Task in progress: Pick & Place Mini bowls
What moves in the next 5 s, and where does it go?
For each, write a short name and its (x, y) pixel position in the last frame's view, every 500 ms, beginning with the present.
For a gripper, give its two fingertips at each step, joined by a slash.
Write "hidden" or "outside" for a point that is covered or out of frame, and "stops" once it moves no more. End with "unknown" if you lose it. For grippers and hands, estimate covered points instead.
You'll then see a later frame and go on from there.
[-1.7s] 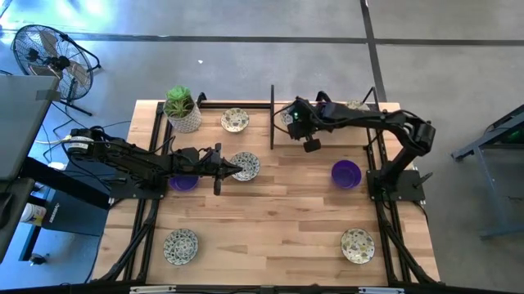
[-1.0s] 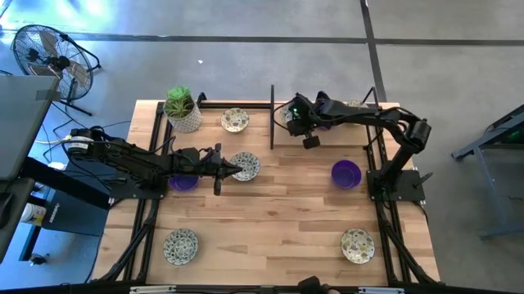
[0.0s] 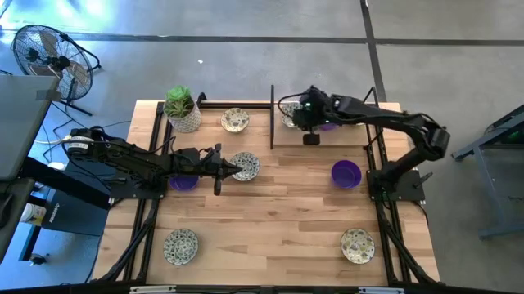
purple mini bowl: (183, 178) (183, 178) (183, 178) (183, 178) (183, 178) (183, 178) (184, 178) (190, 176) (200, 175) (231, 182) (265, 190)
robot's left gripper: (242, 170)/(242, 170) (242, 170)/(242, 170) (243, 166)/(243, 166) (241, 177)/(241, 177) (234, 172)/(234, 172) (204, 188)/(204, 188) (189, 181)/(195, 188) (195, 186)/(198, 191) (201, 187)/(201, 187) (248, 200)/(248, 200) (268, 205)/(268, 205)
robot's right gripper: (298, 123)/(298, 120) (296, 138)/(296, 137) (298, 146)/(298, 146) (296, 153)/(296, 153) (305, 158)/(305, 158) stops

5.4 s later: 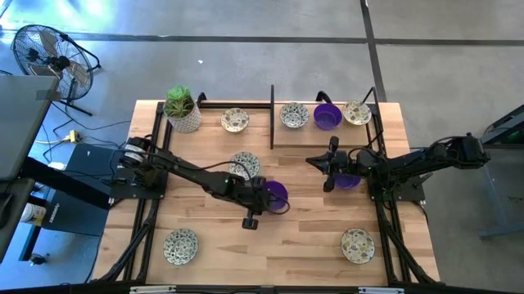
purple mini bowl: (273, 195) (272, 196) (271, 196) (271, 196) (270, 196) (270, 196) (270, 196) (272, 198) (281, 186) (299, 157) (317, 127)
robot's left gripper: (268, 206)/(268, 209) (264, 204)/(263, 208) (265, 199)/(265, 200) (249, 179)/(249, 179) (245, 172)/(245, 172) stops
robot's right gripper: (305, 160)/(305, 160) (305, 160)/(305, 160) (304, 160)/(304, 160) (296, 166)/(296, 164) (283, 193)/(283, 184) (283, 190)/(286, 181) (279, 188)/(282, 183) (278, 189)/(278, 188) (293, 171)/(293, 170) (329, 104)/(329, 104) (332, 96)/(332, 96)

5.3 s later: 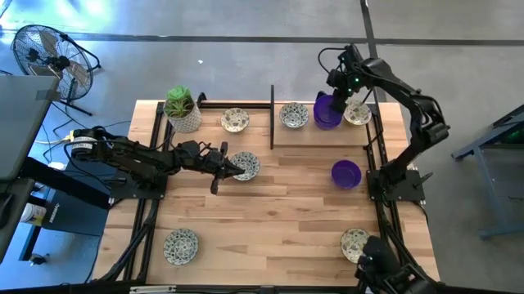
blue-patterned white mini bowl: (244, 166) (244, 166) (244, 166) (244, 166) (244, 166) (244, 166) (244, 166) (244, 166) (244, 166) (247, 166) (269, 168)
robot's left gripper: (245, 172)/(245, 172) (245, 172)/(245, 173) (245, 172)/(245, 173) (245, 172)/(245, 173) (245, 172)/(245, 173) (245, 173)/(244, 173) (245, 174)/(245, 174) (245, 173)/(245, 177) (240, 172)/(241, 182) (243, 178)/(243, 179) (273, 182)/(273, 182)
robot's right gripper: (333, 98)/(333, 98) (331, 100)/(331, 100) (331, 101)/(333, 99) (331, 101)/(331, 101) (330, 102)/(330, 102) (319, 96)/(319, 96) (318, 116)/(318, 116) (314, 132)/(314, 132) stops

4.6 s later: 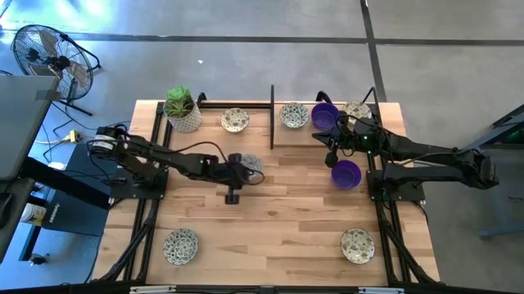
blue-patterned white mini bowl: (248, 167) (274, 168) (279, 163) stops
robot's left gripper: (248, 180)/(248, 181) (275, 182)/(275, 183) (281, 176)/(281, 177) (278, 174)/(278, 180) (279, 173)/(279, 179) (275, 172)/(275, 173) (261, 161)/(261, 161) (256, 148)/(256, 148) stops
robot's right gripper: (312, 135)/(312, 135) (312, 135)/(312, 135) (312, 135)/(312, 135) (312, 136)/(312, 136) (312, 137)/(312, 137) (311, 136)/(311, 136) (300, 141)/(300, 141) (291, 151)/(293, 145) (289, 159)/(292, 148) (288, 160)/(290, 148) (285, 153)/(289, 144)

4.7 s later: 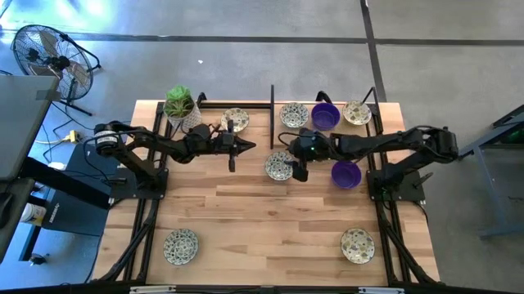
blue-patterned white mini bowl: (280, 166) (280, 166) (280, 166) (280, 166) (280, 166) (280, 166) (283, 164) (287, 160) (299, 143) (302, 120) (298, 111)
robot's right gripper: (284, 162)/(286, 150) (286, 154)/(291, 145) (289, 157)/(293, 148) (294, 164)/(293, 152) (295, 177)/(291, 167) (291, 178)/(288, 172) (287, 178)/(287, 178) (291, 176)/(291, 175) (300, 161)/(300, 161) (303, 137)/(303, 137) (296, 125)/(296, 124)

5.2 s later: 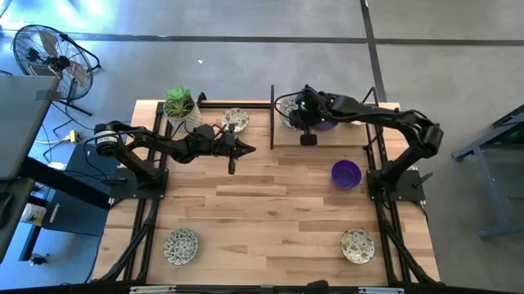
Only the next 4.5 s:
robot's right gripper: (295, 123)/(295, 122) (295, 125)/(295, 124) (295, 125)/(295, 125) (295, 126)/(295, 121) (296, 124)/(296, 120) (295, 124)/(295, 124) (301, 120)/(302, 120) (339, 123)/(339, 122) (348, 123)/(353, 117) (347, 123)/(350, 119)

